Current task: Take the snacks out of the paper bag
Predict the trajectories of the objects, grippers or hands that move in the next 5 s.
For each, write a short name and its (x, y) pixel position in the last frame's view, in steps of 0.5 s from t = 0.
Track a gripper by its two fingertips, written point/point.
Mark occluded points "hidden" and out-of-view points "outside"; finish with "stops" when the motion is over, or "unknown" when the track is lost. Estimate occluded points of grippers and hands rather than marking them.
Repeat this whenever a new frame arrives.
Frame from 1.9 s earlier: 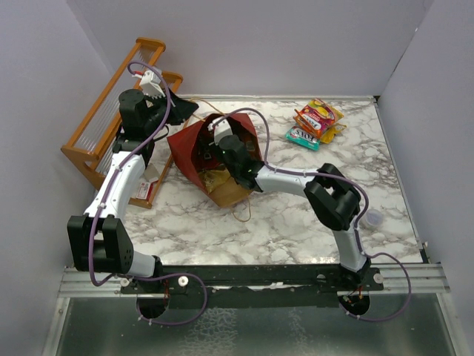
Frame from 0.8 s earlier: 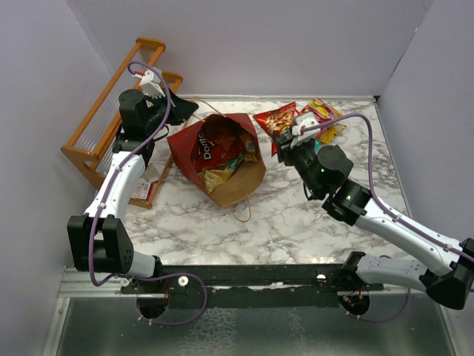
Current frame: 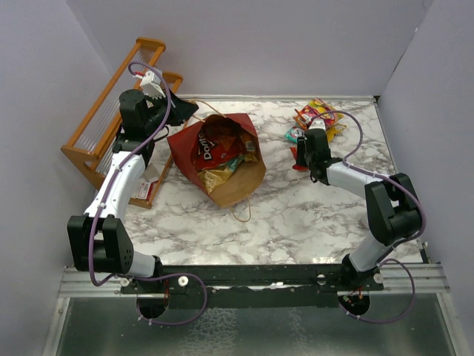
red paper bag: (217, 159) (217, 159) (217, 159) (217, 159) (217, 159) (216, 160) (216, 161) (216, 161) (216, 166) stops
red Doritos bag: (216, 149) (216, 149) (216, 149) (216, 149) (215, 149) (213, 152) (213, 153) (212, 153) (210, 160) (212, 171) (234, 166)
orange snack bag: (230, 144) (230, 144) (230, 144) (230, 144) (229, 144) (226, 147) (224, 148) (224, 149) (217, 155) (215, 159) (215, 162)
gold and teal chip bag: (221, 169) (221, 169) (221, 169) (221, 169) (221, 169) (219, 172) (218, 173) (218, 173) (214, 177) stops
robot's left gripper: (196, 105)/(196, 105) (196, 105)/(196, 105) (197, 105)/(197, 105) (196, 105)/(196, 105) (195, 103)/(195, 103) (192, 115)/(192, 115) (193, 117)/(193, 117) (192, 116)/(192, 116) (188, 117)/(188, 117) (188, 118)/(188, 118) (190, 121)/(190, 121)
robot's right gripper: (300, 155)/(309, 155) (296, 151)/(315, 151) (269, 184)/(285, 170) (225, 193)/(230, 171) (208, 171)/(215, 159) (197, 173)/(207, 156) (190, 168)/(201, 151) (195, 154)/(196, 152) (201, 163)/(201, 163) (213, 175)/(213, 175) (239, 166)/(239, 166)

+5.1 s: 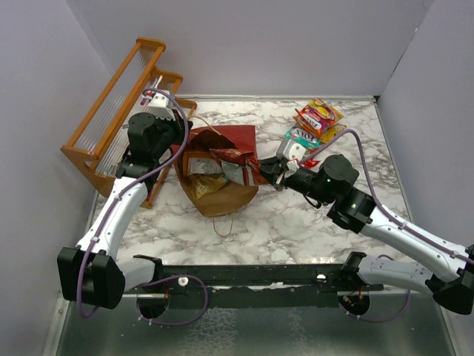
small red snack packet: (304, 158) hidden (304, 158) (309, 157) (313, 158) stops
red Doritos bag: (238, 165) (270, 153) (314, 133) (336, 158) hidden hidden (354, 183) stops
robot's left gripper: (190, 121)/(190, 121) (191, 122)/(191, 122) (191, 122)/(191, 122) (194, 123)/(194, 123) (203, 127)/(203, 127) (209, 130)/(209, 130) stops
robot's right gripper: (250, 162)/(250, 162) (286, 139)/(286, 139) (317, 137)/(317, 137) (349, 147)/(349, 147) (369, 164)/(369, 164) (390, 171)/(390, 171) (338, 153)/(361, 159) (307, 161)/(329, 155) (247, 210)/(252, 181) (209, 203)/(212, 188) (204, 168)/(207, 158)

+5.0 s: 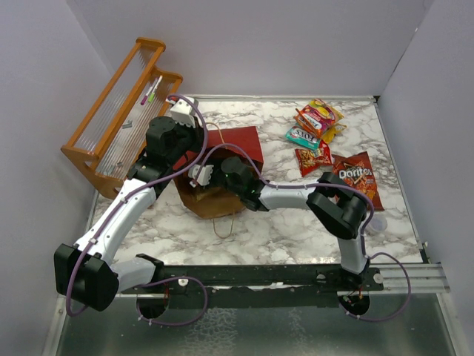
red paper bag: (219, 171) (219, 171) (217, 169) (219, 164) (220, 163) (221, 165) (222, 162) (222, 154) stops
orange snack bag: (217, 166) hidden hidden hidden hidden (213, 173) (212, 179) (212, 180) (211, 178) (212, 181) (232, 187)
gold and teal chip bag: (216, 181) (216, 181) (213, 179) hidden hidden hidden hidden hidden hidden (217, 164) (217, 165)
robot's right gripper: (204, 170)/(207, 160) (204, 175)/(206, 163) (200, 170)/(202, 153) (203, 160)/(204, 156) (205, 163)/(205, 163) (208, 176)/(208, 176) (210, 187)/(210, 186) (216, 198)/(214, 184) (211, 190)/(209, 184) (210, 186)/(210, 185) (235, 182)/(235, 181)

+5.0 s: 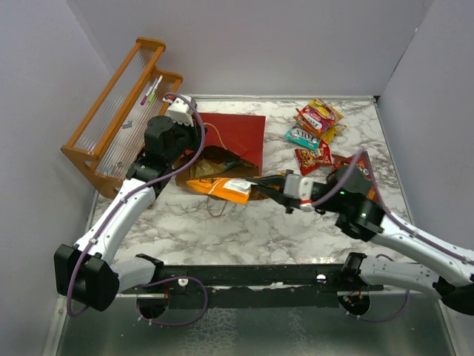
red paper bag: (221, 154) (221, 154) (222, 154) (222, 154) (225, 155) (227, 163) (226, 173) (223, 172) (221, 170) stops
orange snack bag: (233, 188) (282, 149) (323, 131) (378, 156) (350, 180) stops
gold and teal chip bag: (217, 165) (217, 165) (217, 165) (217, 165) (220, 166) (223, 168) (229, 176) (228, 175) (225, 173) (224, 170) (229, 170)
robot's left gripper: (206, 128)/(206, 128) (206, 128)/(206, 128) (207, 128)/(207, 128) (217, 132)/(217, 132) (217, 131)/(217, 131) (217, 122)/(217, 122) (214, 114)/(214, 114) (209, 116)/(209, 116) stops
robot's right gripper: (245, 180)/(245, 180) (314, 128)/(314, 128) (349, 124)/(349, 124) (379, 149)/(379, 149) (340, 154)/(343, 153) (318, 150)/(336, 146) (269, 188)/(273, 167) (241, 193)/(235, 176) (239, 189)/(228, 176) (230, 183)/(223, 176) (222, 172)/(222, 172)

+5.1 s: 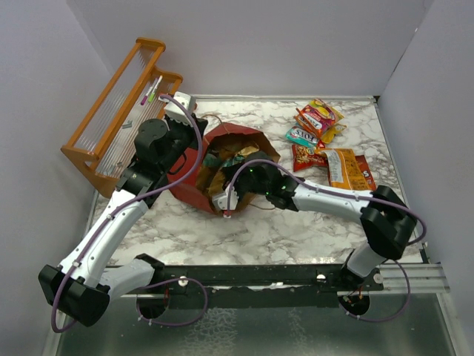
red paper bag: (221, 168) (213, 169) (211, 168) (211, 166) (215, 164) (221, 163) (217, 162) (199, 162) (194, 162) stops
orange snack bag: (351, 181) (351, 181) (351, 181) (351, 181) (351, 181) (351, 181) (351, 181) (351, 181) (351, 181) (336, 184) (336, 184)
gold and teal chip bag: (230, 171) (233, 177) (247, 170) (276, 152) (331, 126) (369, 131) (370, 139) (388, 163) (364, 182) (350, 188) (352, 189)
robot's left gripper: (206, 119)/(206, 119) (201, 119)/(201, 119) (197, 119)/(197, 119) (196, 120)/(196, 120) (203, 103)/(203, 103) (202, 108)/(202, 108) (169, 130)/(169, 130) (157, 143)/(165, 141) (144, 149)/(166, 142) (138, 152)/(160, 145) (130, 143)/(160, 133)
robot's right gripper: (221, 171)/(221, 171) (231, 182)/(231, 182) (243, 169)/(243, 169) (296, 138)/(296, 138) (339, 113)/(339, 113) (374, 116)/(374, 116) (368, 121)/(368, 121) (389, 149)/(389, 149) (352, 178)/(352, 179) (329, 184)/(331, 185) (328, 151)/(353, 159)

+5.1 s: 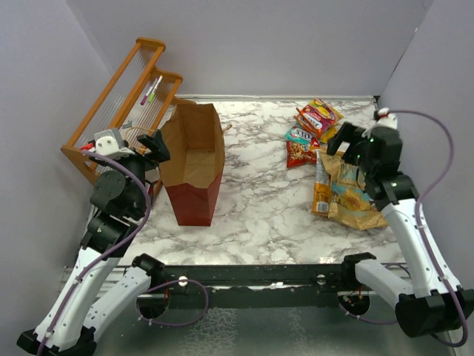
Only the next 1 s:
robot's left gripper: (127, 139)/(157, 130) (86, 121)/(121, 108) (77, 119)/(113, 106)
robot's right gripper: (331, 139)/(357, 148) (388, 111)/(425, 105) (416, 107)/(459, 103)

